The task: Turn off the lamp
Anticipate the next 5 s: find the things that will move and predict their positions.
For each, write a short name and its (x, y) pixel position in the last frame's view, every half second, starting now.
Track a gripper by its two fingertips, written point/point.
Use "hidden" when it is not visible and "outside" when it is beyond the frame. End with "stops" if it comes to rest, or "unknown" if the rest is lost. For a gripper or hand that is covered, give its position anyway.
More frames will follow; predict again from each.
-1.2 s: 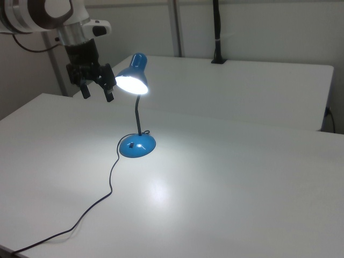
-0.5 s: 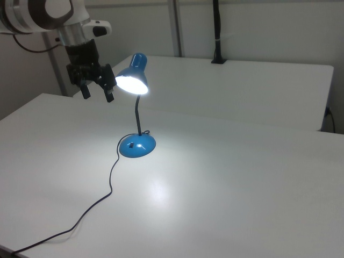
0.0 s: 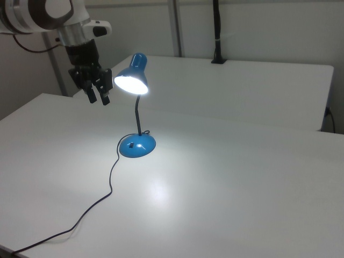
gripper: (108, 104)/(94, 102) (102, 104)/(101, 104) (103, 104)/(103, 104) (110, 109)/(109, 109) (115, 117)/(115, 117) (121, 127)/(121, 127) (123, 138)/(122, 138) (127, 143)/(126, 143) (129, 144)/(129, 144) (132, 146)/(132, 146) (132, 147)/(132, 147)

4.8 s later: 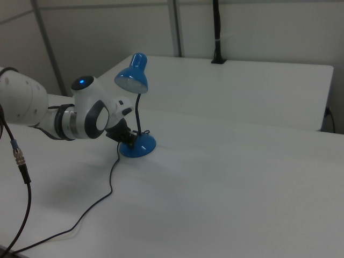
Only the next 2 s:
gripper: (132, 147)/(132, 147) (131, 151)/(131, 151) (121, 143)/(120, 143) (106, 120)/(100, 119) (106, 101)/(84, 100)

